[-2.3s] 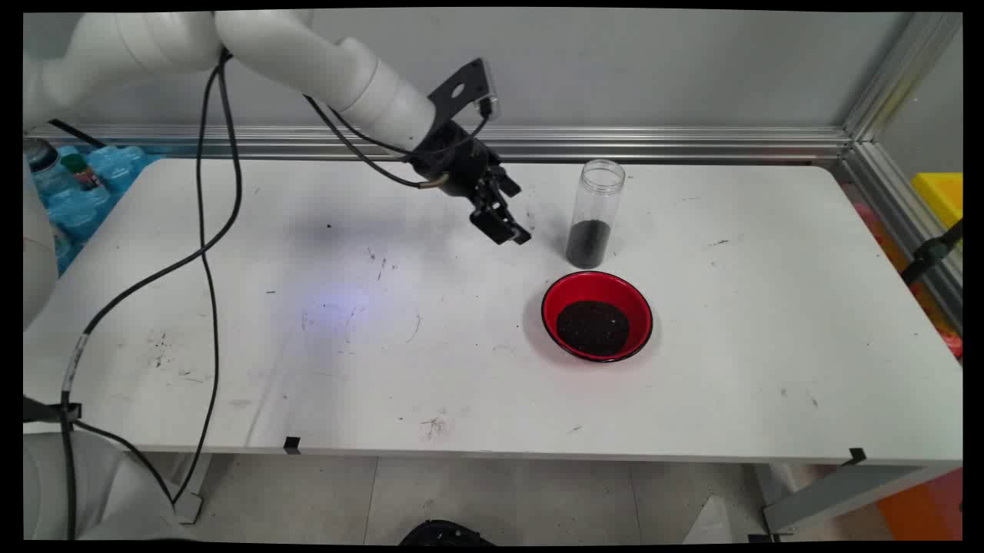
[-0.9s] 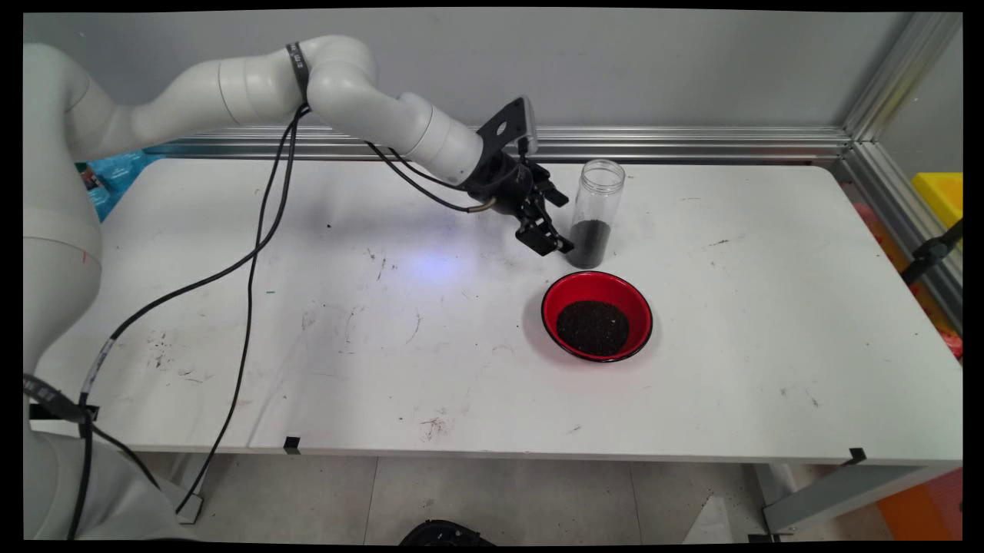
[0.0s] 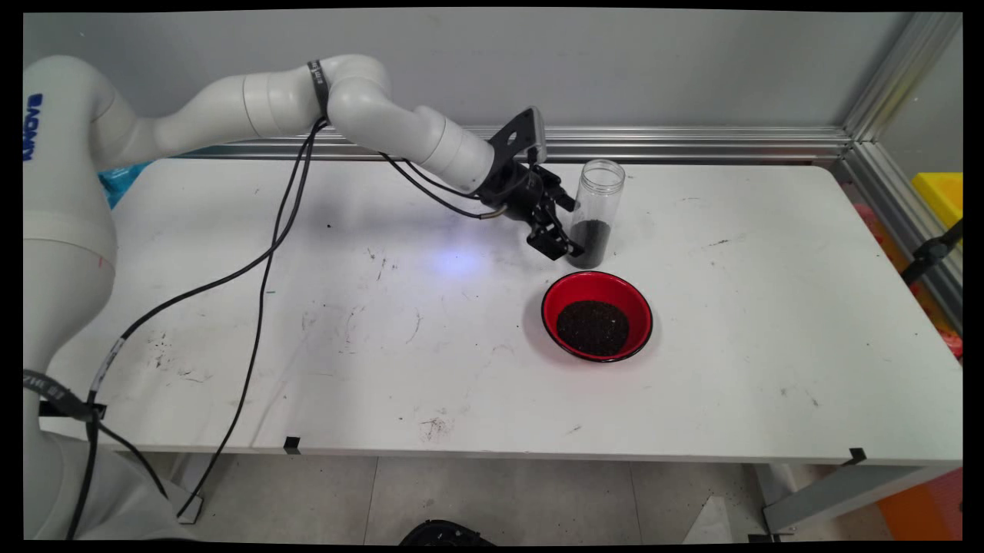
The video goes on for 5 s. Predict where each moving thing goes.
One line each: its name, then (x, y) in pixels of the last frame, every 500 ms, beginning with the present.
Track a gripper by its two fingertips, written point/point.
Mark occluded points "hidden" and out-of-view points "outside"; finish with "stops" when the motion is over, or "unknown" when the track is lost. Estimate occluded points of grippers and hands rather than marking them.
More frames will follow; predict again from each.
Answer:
clear plastic jar: (593, 214) (593, 214) (593, 214) (596, 215) (598, 216) (600, 211) (601, 190) (604, 179) (608, 173) (612, 179) (615, 187)
black robot gripper: (580, 253)/(575, 207) (585, 253)/(580, 207) (590, 253)/(586, 209) (597, 251)/(593, 217) (601, 250)/(596, 221) (601, 245)/(597, 217) (601, 225)/(599, 196) (600, 214)/(602, 184) (600, 208)/(606, 174) (600, 211)/(613, 172) (599, 213)/(618, 176)

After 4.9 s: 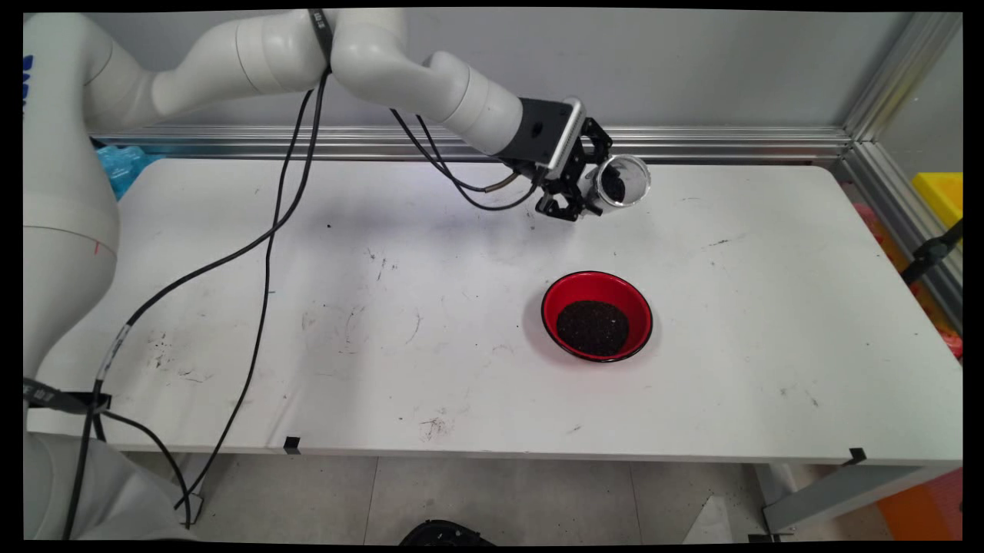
clear plastic jar: (615, 184) (614, 194) (612, 203) (607, 209) (608, 211) (615, 213) (618, 215) (620, 216) (623, 212) (626, 212) (633, 214)
black robot gripper: (600, 214)/(617, 175) (599, 212)/(621, 178) (598, 210)/(625, 180) (601, 208)/(627, 183) (608, 204)/(631, 183) (621, 203)/(640, 184) (630, 203)/(645, 186) (636, 202)/(648, 187) (644, 199)/(653, 186) (651, 197)/(659, 184) (658, 199)/(666, 185)

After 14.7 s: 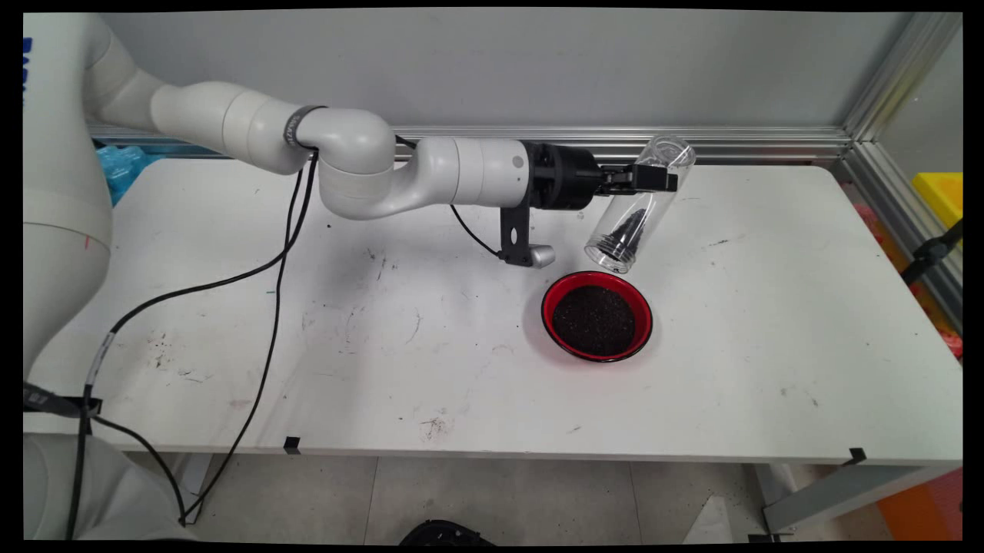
clear plastic jar: (640, 204) (636, 197) (623, 187) (609, 186) (602, 187) (599, 186) (606, 178) (612, 170) (619, 164) (627, 162) (626, 172)
black robot gripper: (669, 190)/(676, 181) (664, 184)/(673, 171) (648, 176)/(660, 158) (625, 176)/(643, 154) (606, 184)/(632, 156) (593, 193)/(623, 159) (596, 198)/(618, 160) (599, 204)/(613, 162) (605, 207)/(611, 163) (622, 206)/(619, 165) (624, 213)/(617, 177)

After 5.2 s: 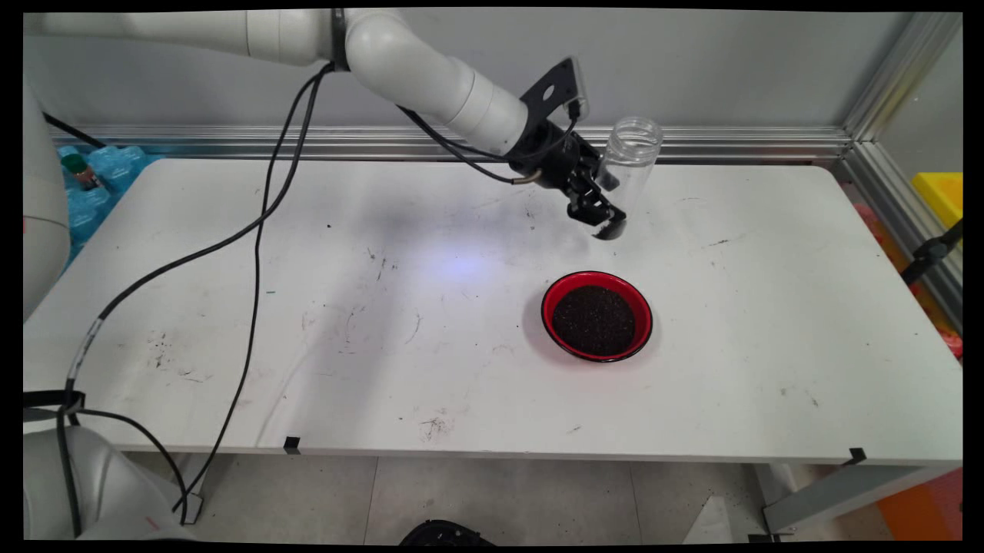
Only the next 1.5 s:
clear plastic jar: (623, 178) (607, 202) (599, 212) (595, 215)
black robot gripper: (623, 218)/(615, 184) (607, 239)/(601, 207) (599, 248)/(595, 217) (597, 250)/(592, 220)

